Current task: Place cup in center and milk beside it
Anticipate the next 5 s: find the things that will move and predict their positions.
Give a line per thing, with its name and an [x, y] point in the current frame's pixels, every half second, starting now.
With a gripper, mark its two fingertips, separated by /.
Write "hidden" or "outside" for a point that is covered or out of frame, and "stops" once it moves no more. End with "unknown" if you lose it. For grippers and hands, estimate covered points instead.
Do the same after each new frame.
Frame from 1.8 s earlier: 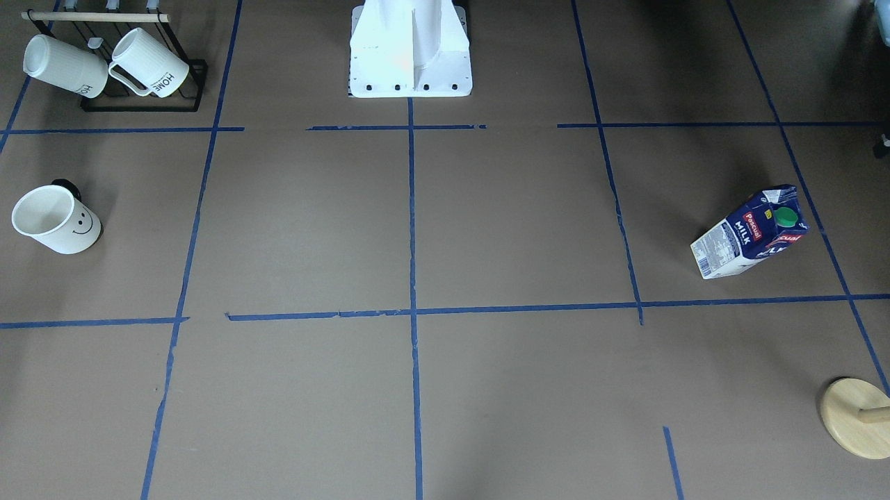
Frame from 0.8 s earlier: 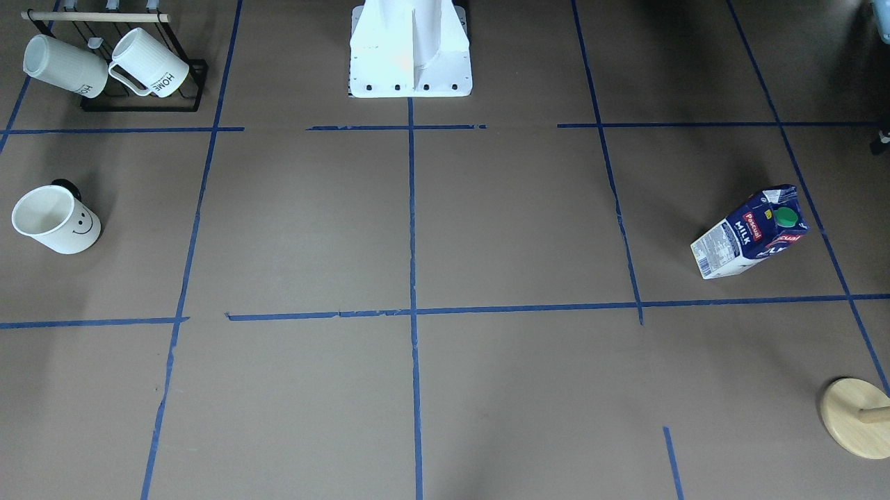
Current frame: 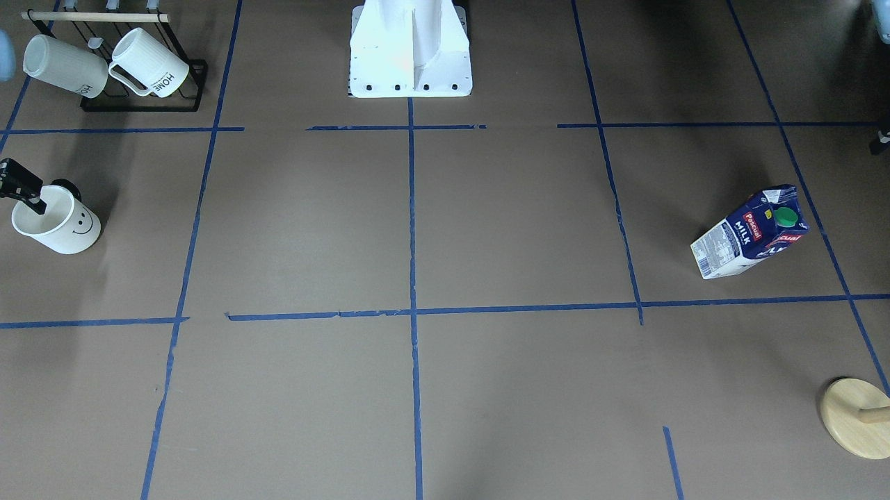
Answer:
white smiley mug with black handle: [57, 218] [57, 218] [63, 219] [81, 221] [174, 229] [272, 237] [370, 245] [386, 251] stops
robot's left gripper: outside/[874, 146] outside/[874, 146] outside/[874, 146] outside/[874, 145] outside/[874, 145] outside/[874, 146] outside/[873, 146] outside/[873, 147] outside/[874, 147] outside/[876, 148] outside/[881, 166]
robot's right gripper: [43, 211]/outside [46, 223]/outside [41, 229]/[22, 233] [59, 231]/[56, 232] [167, 251]/[164, 251] [311, 253]/[308, 253] [355, 248]/[352, 248] [363, 256]/[361, 255] [373, 254]/[359, 253] [358, 245]/[303, 245] [174, 267]/[102, 279]

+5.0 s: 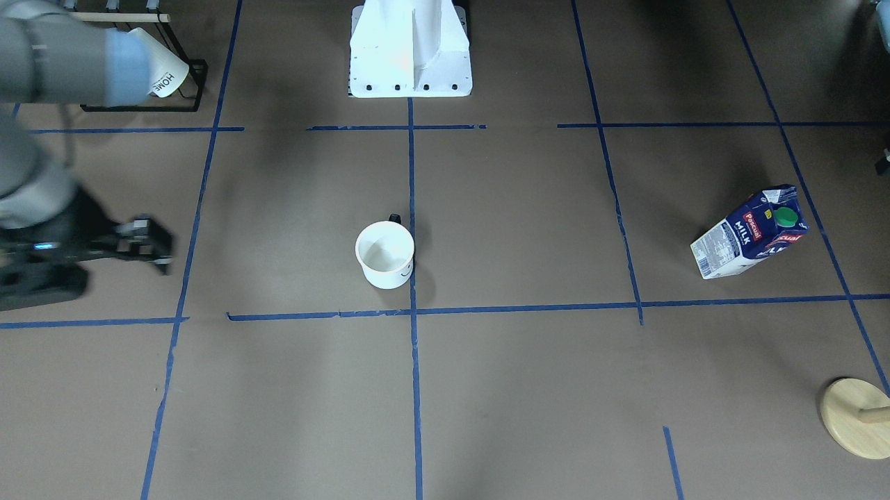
blue and white milk carton: [750, 233] [750, 233] [750, 233] [750, 233] [749, 234] [743, 237] [703, 252] [571, 254] [514, 250] [480, 244] [446, 238]
robot's left gripper: outside/[881, 166] outside/[869, 173] [857, 197]/[802, 194] [817, 200]/[767, 204] [797, 208]/[745, 214] [774, 216]/[737, 220] [734, 231]/[708, 233] [600, 231]/[574, 232] [486, 236]/[460, 237] [458, 224]/[433, 224] [479, 222]/[425, 222]
robot's right gripper: [169, 267]/[97, 279] outside outside outside outside stops

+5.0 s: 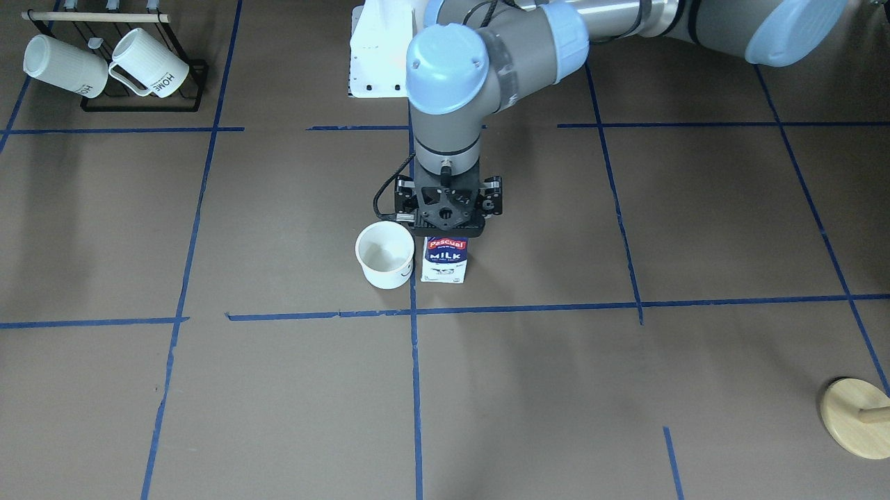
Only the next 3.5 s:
robot's left gripper: [480, 223]/[425, 222] [604, 236]/[541, 227] [788, 244]/[725, 230] outside/[836, 205] outside/[871, 170] stops

